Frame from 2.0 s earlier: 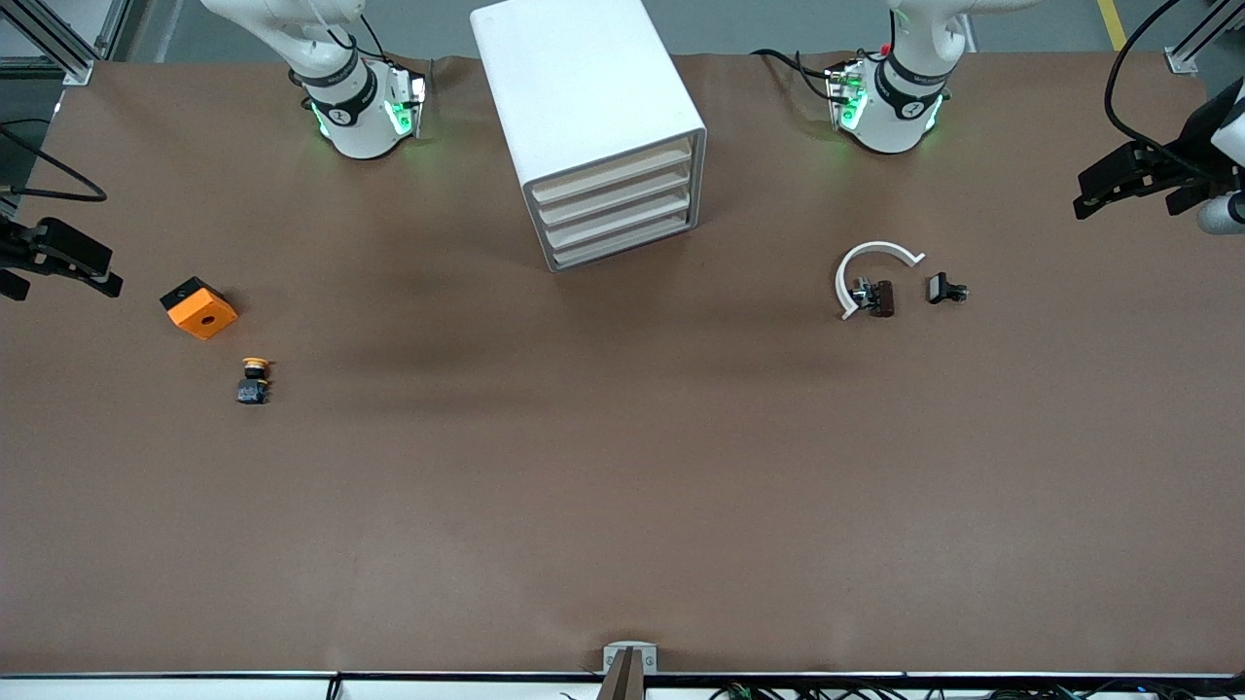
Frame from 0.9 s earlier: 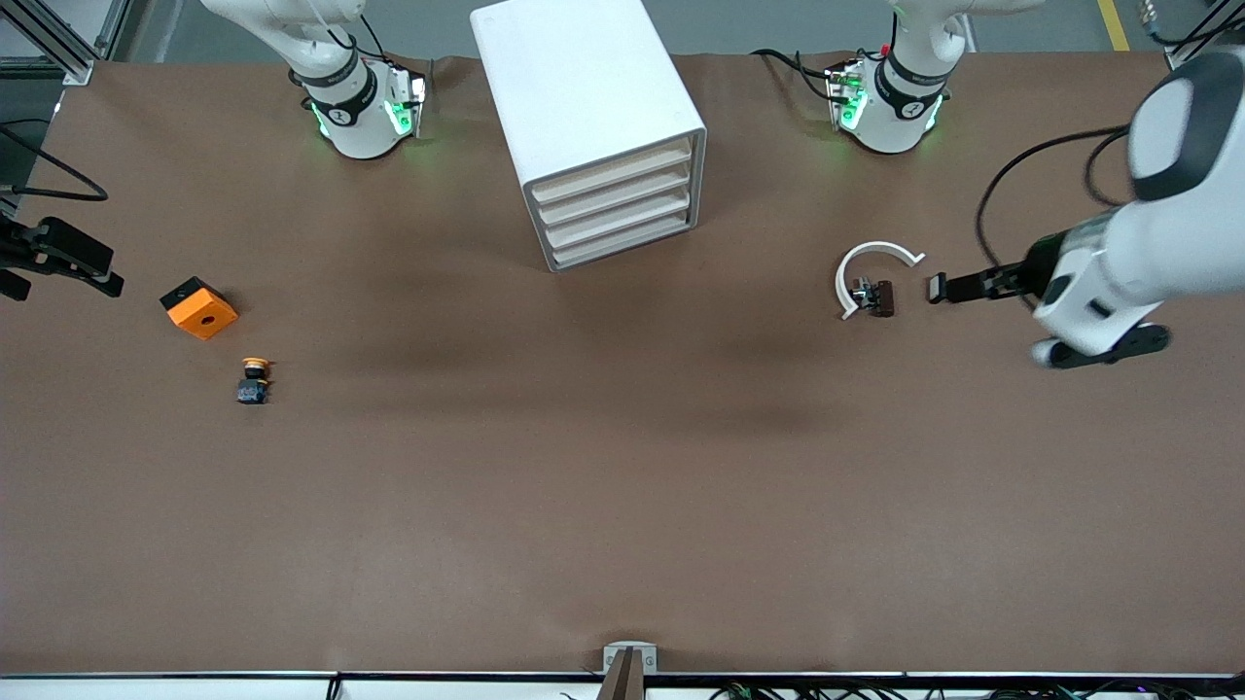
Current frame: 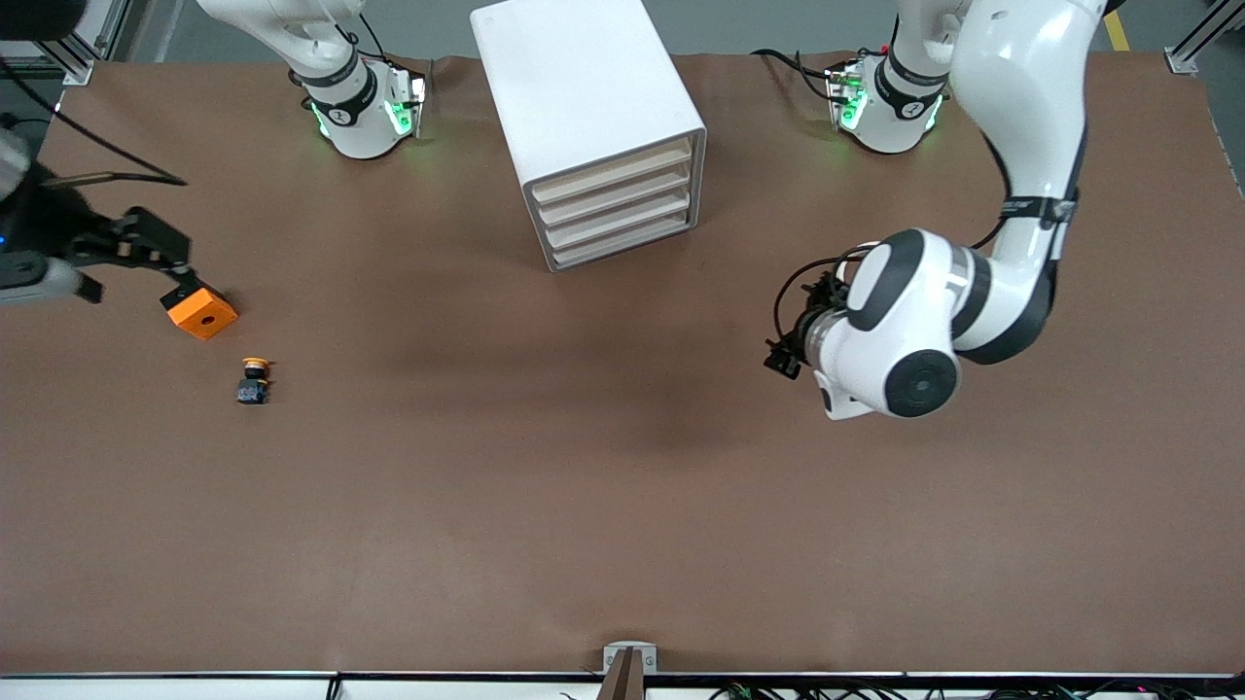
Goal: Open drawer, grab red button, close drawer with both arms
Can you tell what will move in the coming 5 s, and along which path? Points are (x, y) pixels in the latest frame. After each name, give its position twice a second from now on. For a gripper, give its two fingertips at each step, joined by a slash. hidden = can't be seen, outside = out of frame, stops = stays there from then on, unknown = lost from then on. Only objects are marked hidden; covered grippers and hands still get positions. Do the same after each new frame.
white drawer: (588, 109) (588, 109) (588, 109) (588, 109) (588, 109) (588, 109) (588, 109) (588, 109) (588, 109) (596, 133) (608, 168)
robot's left gripper: (770, 341)/(802, 290) (745, 334)/(764, 282) (742, 318)/(761, 267) (712, 302)/(721, 253) (654, 261)/(658, 219) (628, 222)/(630, 188) (617, 199)/(618, 176) (610, 185)/(610, 179) (611, 186)/(611, 182) (620, 203)/(620, 199) (637, 237)/(637, 233)
robot's right gripper: (107, 295)/(194, 281) (248, 270)/(330, 265) (385, 245)/(456, 264) (477, 245)/(530, 285) (506, 242)/(548, 291) (534, 230)/(573, 279) (539, 230)/(577, 279) (547, 224)/(585, 274) (548, 230)/(586, 279) (558, 227)/(597, 275) (580, 234)/(613, 283)

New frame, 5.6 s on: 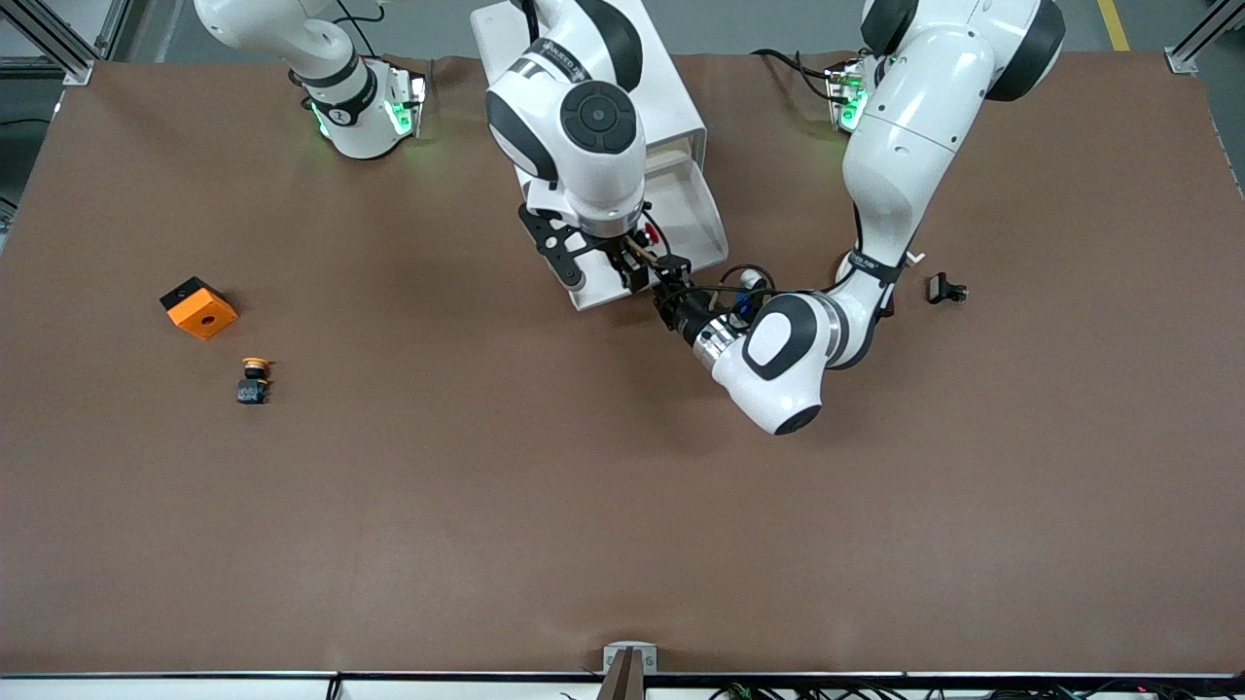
white drawer: (622, 208) (638, 251) stops
red button: (636, 247) (654, 296) (654, 296) (654, 296) (654, 296) (654, 296) (641, 296) (615, 296) (590, 296) (499, 327) (379, 372)
robot's left gripper: (644, 269)/(644, 255) (678, 327)/(681, 283) (677, 326)/(681, 280) (697, 341)/(701, 292) (760, 367)/(770, 310) (808, 373)/(835, 317) (895, 373)/(939, 321) (958, 351)/(1020, 322) (937, 337)/(1001, 315) (899, 330)/(961, 313) (847, 337)/(908, 326)
robot's right gripper: (594, 234)/(627, 281) (601, 229)/(633, 275) (600, 234)/(632, 279) (602, 265)/(631, 312) (611, 284)/(640, 329) (623, 282)/(654, 325) (631, 290)/(651, 317) (636, 295)/(651, 313) (599, 295)/(616, 313) (460, 313)/(487, 325) (345, 386)/(372, 388)

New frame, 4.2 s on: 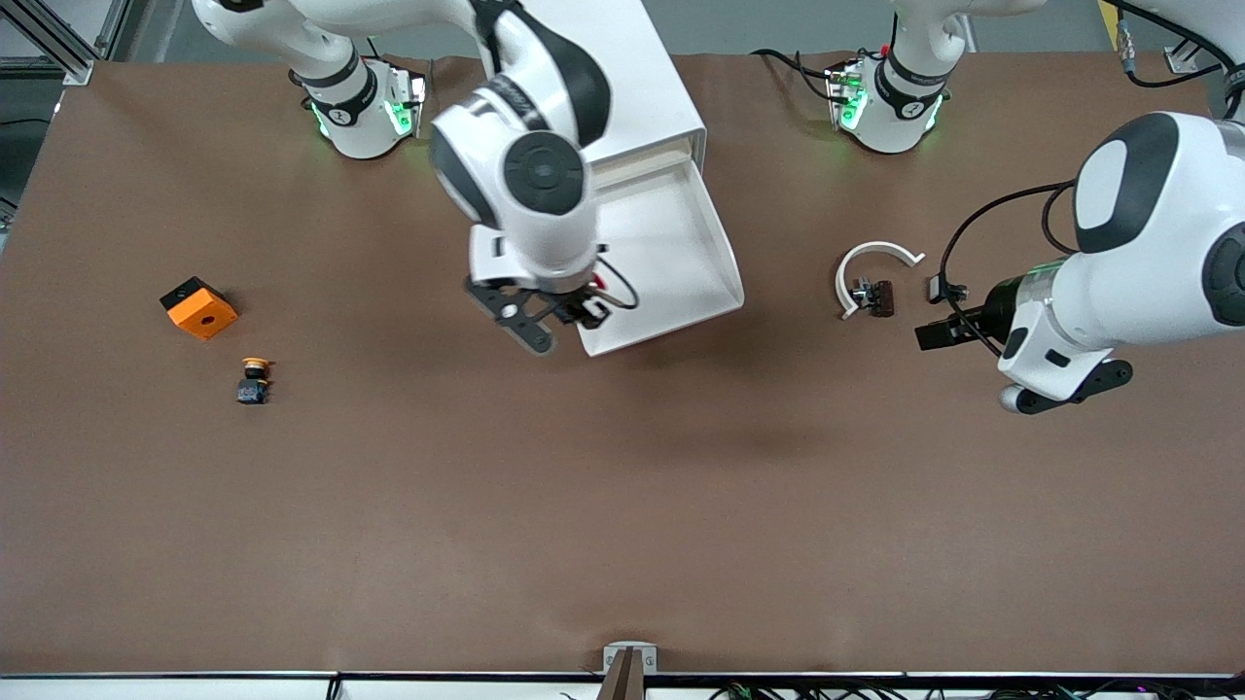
white drawer: (638, 251) (638, 251) (638, 251) (638, 251) (638, 251) (638, 251) (635, 248) (625, 223) (611, 180) (597, 139) (588, 109)
red button: (582, 296) (461, 341) (344, 385) (314, 385) (285, 385) (283, 384) (301, 381) stops
robot's left gripper: (922, 336)/(985, 315) (882, 331)/(945, 316) (829, 339)/(889, 330) (779, 351)/(839, 347) (732, 355)/(790, 357) (714, 369)/(770, 363) (675, 348)/(728, 342) (638, 318)/(690, 312) (608, 283)/(659, 277) (589, 248)/(639, 241) (584, 235)/(633, 228)
robot's right gripper: (559, 299)/(579, 317) (423, 328)/(450, 337) (328, 405)/(354, 405) (303, 413)/(327, 412) (255, 403)/(279, 402) (270, 403)/(293, 401) (285, 399)/(308, 397) (293, 391)/(315, 389) (275, 399)/(327, 393) (266, 397)/(324, 394) (216, 355)/(285, 357)

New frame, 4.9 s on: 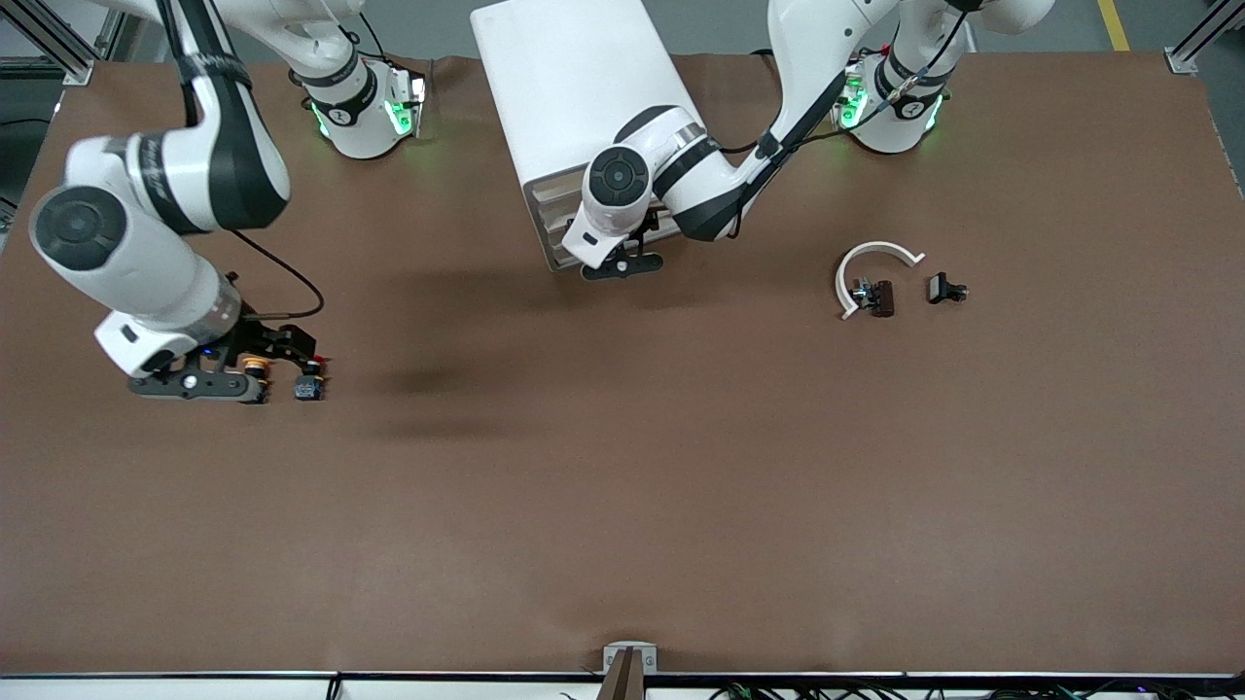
robot's left gripper: (585, 237)/(634, 229) (590, 258)/(639, 247) (691, 357)/(744, 337) (830, 385)/(891, 360) (955, 354)/(1025, 328) (1022, 290)/(1102, 271) (1065, 234)/(1147, 222) (1048, 217)/(1131, 210) (1042, 204)/(1125, 197) stops
robot's right gripper: (235, 361)/(301, 362) (179, 341)/(255, 345) (151, 323)/(229, 328) (131, 320)/(212, 322) (129, 320)/(210, 320) (133, 320)/(213, 320) (132, 320)/(213, 320) (106, 323)/(190, 324) (73, 322)/(158, 325) (79, 323)/(164, 325) (109, 326)/(191, 325)

